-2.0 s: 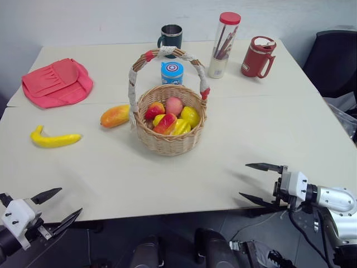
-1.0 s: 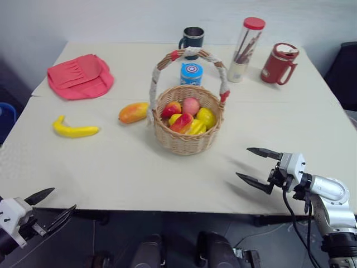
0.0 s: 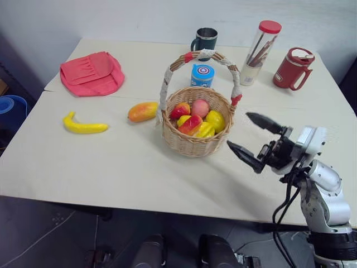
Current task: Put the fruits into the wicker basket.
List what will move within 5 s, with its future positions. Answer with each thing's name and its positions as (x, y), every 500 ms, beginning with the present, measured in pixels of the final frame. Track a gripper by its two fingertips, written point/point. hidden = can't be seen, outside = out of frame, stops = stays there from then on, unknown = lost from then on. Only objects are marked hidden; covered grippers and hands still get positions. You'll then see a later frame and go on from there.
yellow banana: (84, 127) (89, 124) (78, 129) (74, 138) (137, 120) (201, 120) (191, 126) (182, 126) (187, 127) (181, 126) (183, 125)
orange-yellow mango: (143, 112) (148, 110) (138, 111) (139, 110) (143, 109) hidden (143, 110) (138, 110) (144, 109) (137, 109) (143, 104)
left gripper: outside outside (80, 123)/(89, 142) (87, 127)/(96, 137) (148, 110)/(156, 125) (217, 106)/(220, 126) (199, 94)/(203, 118) (104, 111)/(118, 134) (68, 119)/(86, 133) (115, 107)/(128, 120) (131, 107)/(138, 113)
right gripper: (245, 113)/(226, 141) (250, 102)/(229, 135) (253, 100)/(230, 132) (262, 95)/(235, 126) (279, 103)/(251, 128) (300, 116)/(270, 136) (299, 118)/(268, 138) (282, 108)/(255, 133) (275, 76)/(252, 111) (271, 71)/(248, 107) (277, 71)/(250, 107)

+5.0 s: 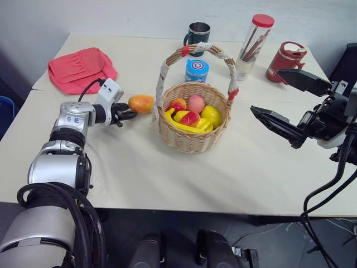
yellow banana: (183, 125) (183, 125) (186, 126) (187, 126) (188, 126) (189, 126) (181, 126) (171, 125) (204, 114) (238, 104) (260, 105)
orange-yellow mango: (143, 104) (137, 101) (143, 106) (142, 108) (142, 109) (162, 109) (169, 109) (169, 107) (210, 97) (251, 87) (275, 91)
wicker basket: (194, 110) (194, 110) (197, 110) (198, 110) (199, 110) (200, 111) (194, 110) (184, 110) (223, 104) (263, 98) (285, 104)
left gripper: (131, 107)/(138, 113) (105, 108)/(112, 117) (122, 89)/(137, 106) (127, 94)/(139, 114) (133, 100)/(140, 123) (157, 103)/(162, 128) (155, 100)/(160, 129) (136, 99)/(143, 131) (144, 104)/(151, 134) (152, 109)/(159, 136) (156, 115)/(162, 141)
right gripper: (277, 71)/(250, 107) (265, 85)/(244, 116) (261, 89)/(241, 118) (267, 89)/(246, 119) (274, 90)/(252, 119) (273, 92)/(250, 121) (275, 87)/(256, 112) (261, 78)/(247, 100) (281, 84)/(271, 98) (302, 89)/(295, 96) (319, 104)/(307, 110)

